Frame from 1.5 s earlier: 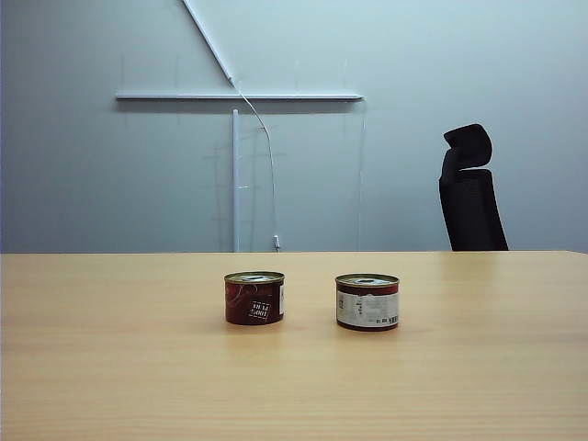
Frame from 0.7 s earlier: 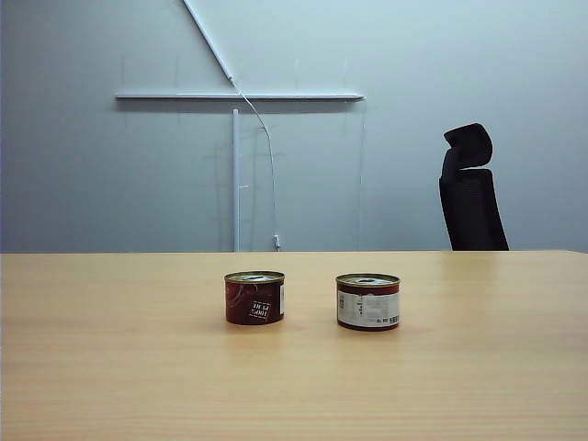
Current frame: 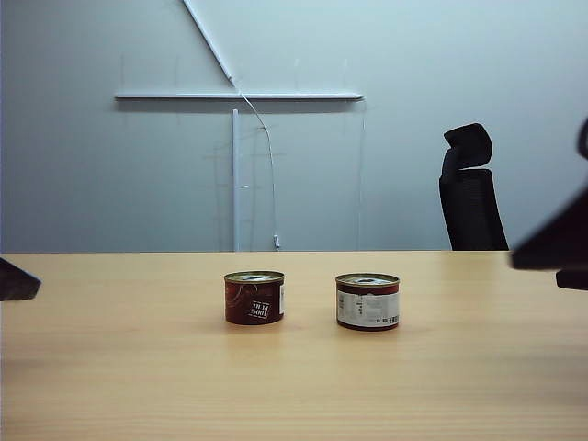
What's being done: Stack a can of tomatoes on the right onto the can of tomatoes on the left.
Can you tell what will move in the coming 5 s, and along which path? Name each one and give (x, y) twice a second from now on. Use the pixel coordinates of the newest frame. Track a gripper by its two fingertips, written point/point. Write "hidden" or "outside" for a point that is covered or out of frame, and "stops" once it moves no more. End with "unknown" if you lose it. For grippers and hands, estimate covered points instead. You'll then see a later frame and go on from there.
tomato can with white label: (367, 302) (367, 302) (367, 302) (367, 302) (368, 302) (369, 301) (336, 282) (266, 242) (256, 245) (254, 256) (255, 258)
robot's left gripper: (33, 290)/(33, 290) (41, 292)/(41, 292) (41, 292)/(41, 292) (41, 292)/(41, 292) (41, 292)/(41, 292) (41, 292)/(41, 292) (41, 289)/(41, 289) (42, 283)/(42, 283) stops
robot's right gripper: (544, 262)/(573, 274) (374, 279)/(444, 284) (339, 291)/(403, 291) (330, 283)/(393, 283) (330, 293)/(394, 292) (344, 296)/(385, 295) (321, 270)/(359, 272) (243, 241)/(281, 242) (227, 234)/(266, 235) (230, 248)/(268, 247) (230, 249)/(269, 248)

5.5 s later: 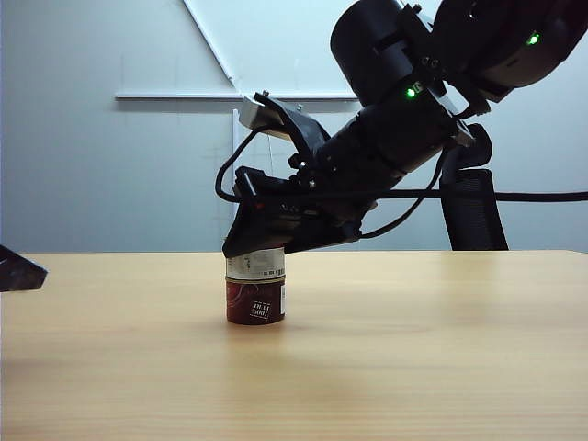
robot's left gripper: (42, 281)/(42, 281) (42, 281)/(42, 281) (28, 278)/(28, 278) outside outside outside stops
robot's right gripper: (227, 252)/(274, 252) (218, 253)/(281, 253) (215, 140)/(278, 158) outside outside (531, 1)/(531, 1) (559, 59)/(559, 59) (562, 61)/(562, 62) outside outside outside

